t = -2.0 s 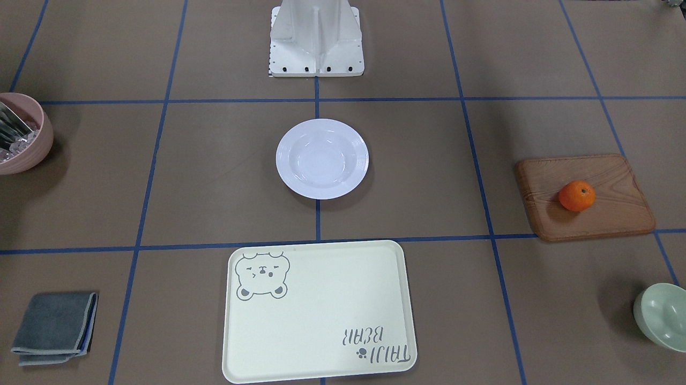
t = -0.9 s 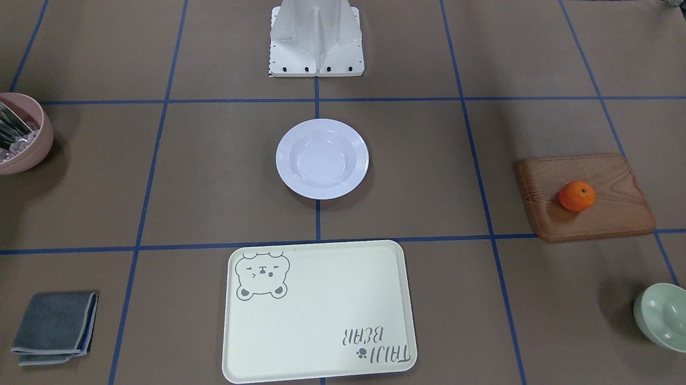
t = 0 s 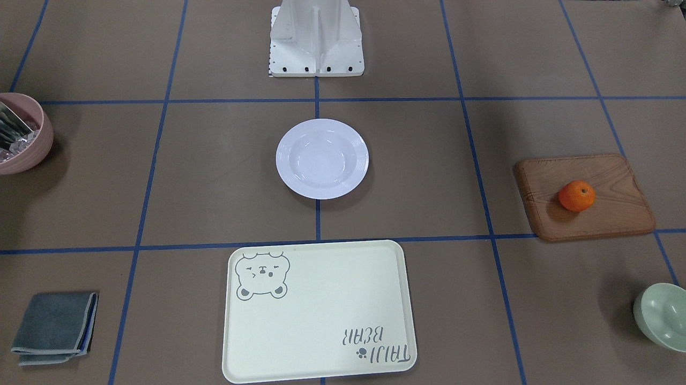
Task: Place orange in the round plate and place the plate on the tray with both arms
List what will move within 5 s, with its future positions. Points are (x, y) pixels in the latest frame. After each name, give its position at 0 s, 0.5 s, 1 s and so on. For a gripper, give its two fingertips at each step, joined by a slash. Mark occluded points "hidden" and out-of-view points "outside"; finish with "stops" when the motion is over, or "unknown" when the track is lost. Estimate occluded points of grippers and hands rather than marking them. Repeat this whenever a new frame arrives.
orange: (577, 196) (577, 196) (577, 196) (577, 196) (577, 196) (577, 196) (573, 194) (555, 185) (538, 177) (429, 163) (361, 156)
robot's left gripper: outside (662, 188)/(625, 192) (609, 186)/(573, 194) (601, 186)/(565, 193) (602, 192)/(567, 198) (602, 193)/(567, 199) (593, 192)/(559, 197) (576, 187)/(550, 190) (550, 171)/(523, 176) (438, 154)/(412, 165) (349, 150)/(323, 162)

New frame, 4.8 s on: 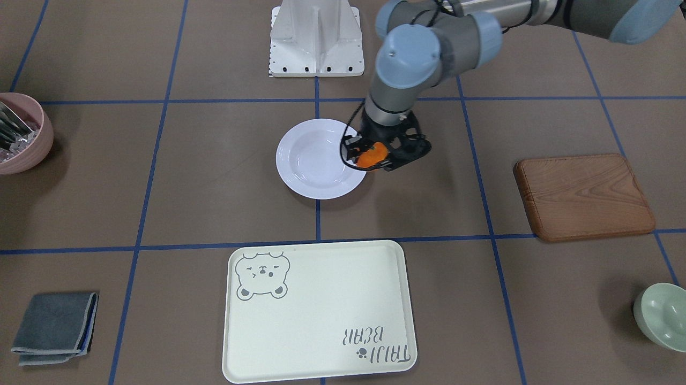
orange: (371, 155) (350, 156) (330, 157) (324, 157) (324, 157) (324, 157) (324, 157) (324, 157) (325, 157) (326, 157) (336, 159)
robot's left gripper: (382, 148)/(356, 159) (341, 154)/(316, 166) (341, 154)/(316, 165) (345, 145)/(312, 157) (410, 157)/(371, 163) (517, 188)/(472, 191) (584, 199)/(535, 204) (592, 200)/(543, 205) stops
robot's right gripper: outside outside outside outside (37, 173)/outside (175, 193)/(146, 200) (263, 164)/(242, 173) (287, 150)/(267, 159) (295, 148)/(275, 157) (309, 148)/(289, 157) (316, 147)/(296, 156)

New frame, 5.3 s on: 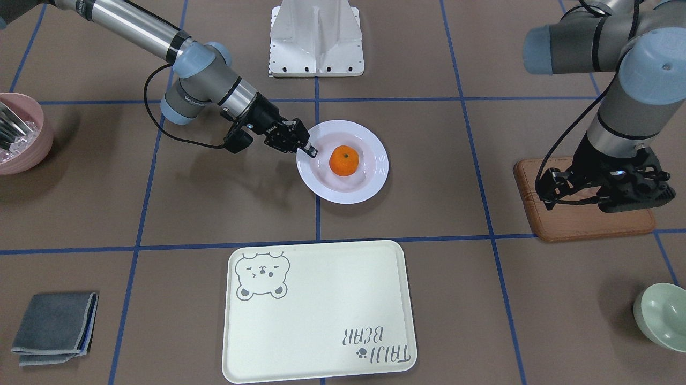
orange: (344, 160) (359, 181) (357, 231) (349, 304) (344, 322) (340, 327) stops
white round plate: (342, 161) (349, 175) (345, 219) (339, 290) (336, 309) (333, 317) stops
robot's left gripper: (598, 199)/(549, 205) (624, 198)/(573, 205) (632, 198)/(580, 205) (634, 199)/(583, 206) (636, 199)/(584, 206) (639, 199)/(587, 206) outside/(643, 209) outside outside outside outside
robot's right gripper: (316, 152)/(307, 156) (323, 156)/(321, 157) (312, 198)/(311, 198) (309, 264)/(308, 264) (309, 291)/(307, 290) (292, 271)/(267, 264) (155, 239)/(106, 240) outside outside outside outside

